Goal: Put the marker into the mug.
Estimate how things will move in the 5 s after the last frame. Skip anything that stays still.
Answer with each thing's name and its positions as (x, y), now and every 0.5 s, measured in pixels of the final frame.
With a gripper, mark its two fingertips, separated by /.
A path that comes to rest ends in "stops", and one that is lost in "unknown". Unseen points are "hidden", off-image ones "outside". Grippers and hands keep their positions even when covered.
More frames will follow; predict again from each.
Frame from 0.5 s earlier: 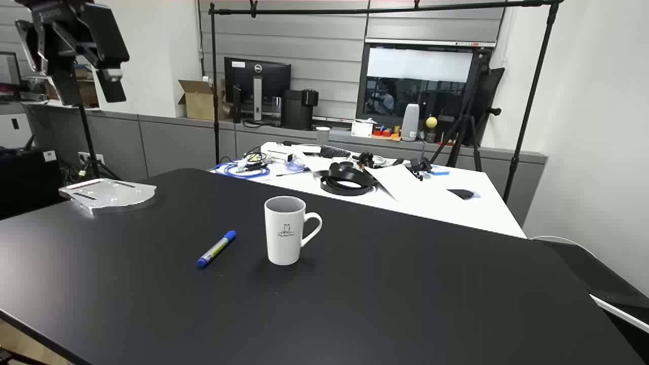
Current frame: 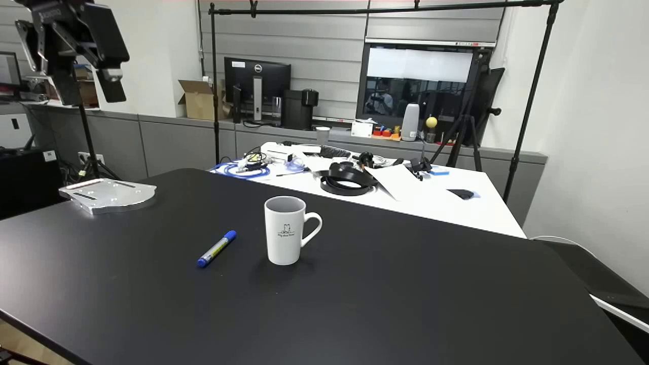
gripper: (116, 98)/(75, 101) (130, 101)/(89, 104) (221, 134)/(184, 134) (218, 139)/(180, 140) (220, 173)/(184, 178) (214, 212)/(180, 208) (217, 223)/(182, 217) (229, 233)/(195, 227) (239, 243)/(206, 238) (231, 248)/(210, 244) (224, 245)/(217, 244)

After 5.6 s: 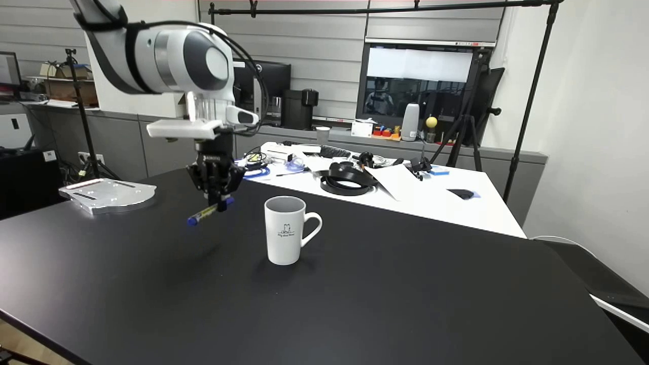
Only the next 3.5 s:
blue marker: (211, 210) (206, 159) (212, 159) (239, 160) (257, 160) (270, 172) (274, 181) (277, 189)
gripper: (222, 209)/(214, 208) (220, 161)/(211, 162) (220, 164)/(211, 165) (255, 166)/(244, 167) (270, 169)/(259, 169) (280, 182)/(269, 183) (283, 193)/(273, 193) (286, 198)/(275, 198)

